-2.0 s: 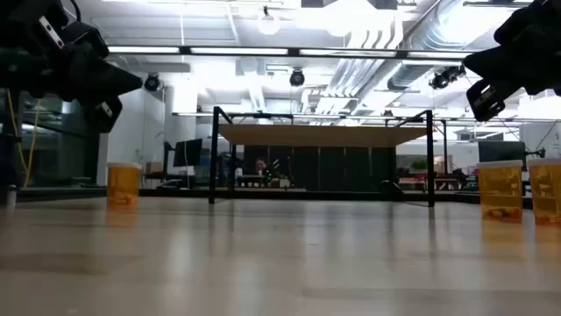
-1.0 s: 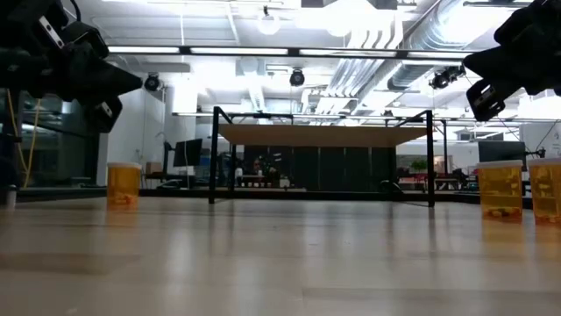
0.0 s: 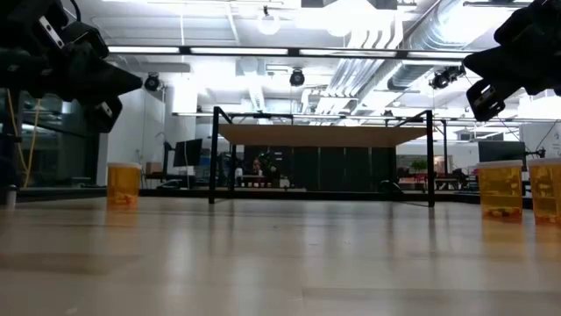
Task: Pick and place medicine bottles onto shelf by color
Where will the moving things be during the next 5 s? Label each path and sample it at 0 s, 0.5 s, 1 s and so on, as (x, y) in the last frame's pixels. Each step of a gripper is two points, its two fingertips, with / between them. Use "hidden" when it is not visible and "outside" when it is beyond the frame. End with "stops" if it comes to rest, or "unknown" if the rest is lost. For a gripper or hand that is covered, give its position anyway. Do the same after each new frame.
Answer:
robot's left gripper: (143, 85)/(143, 85) (143, 85)/(143, 85) (143, 85)/(143, 85) (143, 85)/(143, 85) (144, 84)/(144, 84) (159, 39)/(159, 35) (133, 101)/(144, 93) (125, 149)/(143, 149) (117, 162)/(137, 164) (117, 174)/(138, 178) (119, 175)/(131, 177)

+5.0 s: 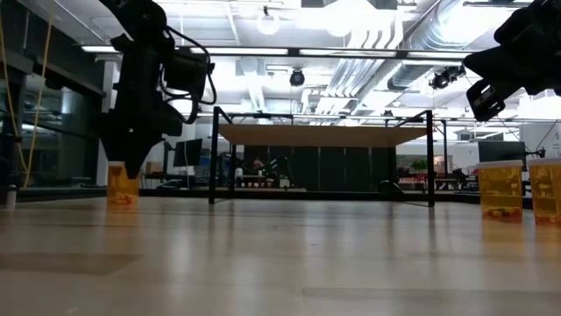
amber pill bottle with white cap: (123, 184) (142, 114) (200, 78) (242, 97) (241, 105) (241, 119) (244, 121) stops
robot's left gripper: (119, 175)/(131, 177) (145, 101)/(156, 96) (217, 49)/(225, 42) (237, 93)/(242, 90) (236, 100)/(241, 100) (235, 111)/(242, 111) (238, 111)/(248, 111) (240, 87)/(253, 83) (253, 7)/outside outside outside
robot's right gripper: (465, 63)/(465, 63) (465, 63)/(465, 63) (465, 63)/(465, 64) (465, 63)/(465, 64) (465, 63)/(465, 63) (465, 63)/(465, 63) (465, 63)/(465, 63) (465, 63)/(465, 64) (465, 63)/(465, 63) (465, 63)/(465, 64) (452, 36)/(452, 36)

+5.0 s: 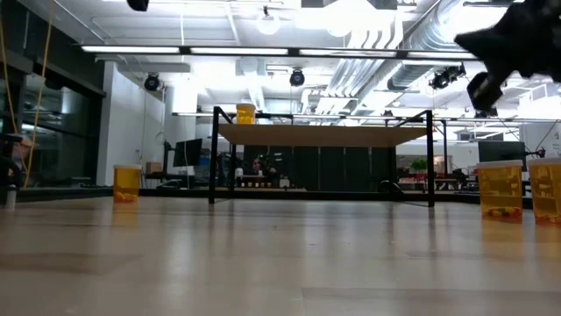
robot's right gripper: (452, 36)/(452, 36) outside outside (466, 18)/(472, 59) (495, 114)/(519, 121) (479, 122)/(502, 134) (478, 123)/(503, 135) (475, 129)/(505, 138) (490, 176)/(514, 170) (500, 190)/(520, 183) (502, 188)/(514, 184)

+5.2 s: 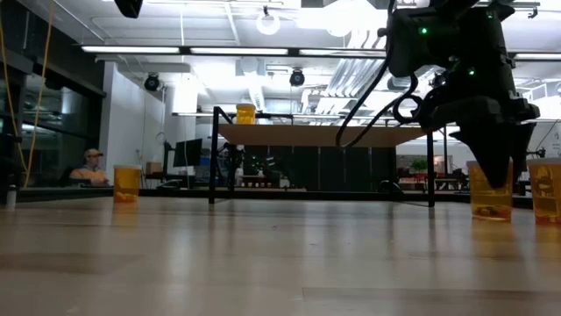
robot's right gripper: (498, 187)/(511, 183) (494, 188)/(507, 183) (500, 184)/(511, 180) (502, 147)/(513, 151) (494, 132)/(495, 132) (492, 152)/(492, 152) (496, 166)/(496, 166) (491, 156)/(491, 156) (487, 149)/(487, 149) (474, 126)/(489, 138) (482, 158)/(505, 162)

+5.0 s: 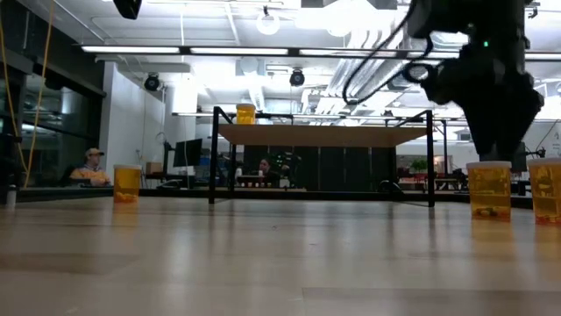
amber pill bottle with white cap: (490, 190) (486, 190) (487, 190) (476, 179) (418, 118) (339, 48) (303, 42) (287, 47) stops
robot's left gripper: outside outside outside outside outside outside outside outside outside (205, 5)/(205, 5) (227, 11)/(227, 11)
robot's right gripper: (482, 158)/(505, 162) (464, 174)/(492, 178) (471, 174)/(495, 178) (474, 174)/(493, 177) (398, 92)/(412, 106) (339, 25)/(350, 45) (294, 12)/(306, 30) (284, 31)/(296, 45) stops

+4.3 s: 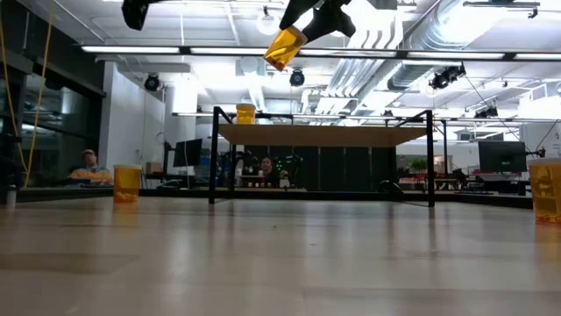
amber pill bottle with white cap: (286, 47) (285, 47) (284, 47) (283, 46) (282, 45) (280, 42) (274, 33) (275, 35) (263, 72) (251, 110) (245, 105)
robot's left gripper: outside (218, 8)/(218, 8) (235, 16)/(235, 16) (243, 23)/(243, 23) (243, 21)/(243, 21) (244, 19)/(244, 19) (253, 15)/(253, 15) (263, 26)/(263, 26) (194, 6)/(194, 6) outside outside
robot's right gripper: (283, 30)/(295, 45) (283, 30)/(295, 44) (282, 29)/(294, 43) (282, 29)/(294, 43) (282, 28)/(293, 43) (276, 20)/(287, 37) (268, 10)/(278, 28) (265, 6)/(275, 24) (252, 21)/(264, 34) (240, 93)/(254, 100) (235, 88)/(248, 95)

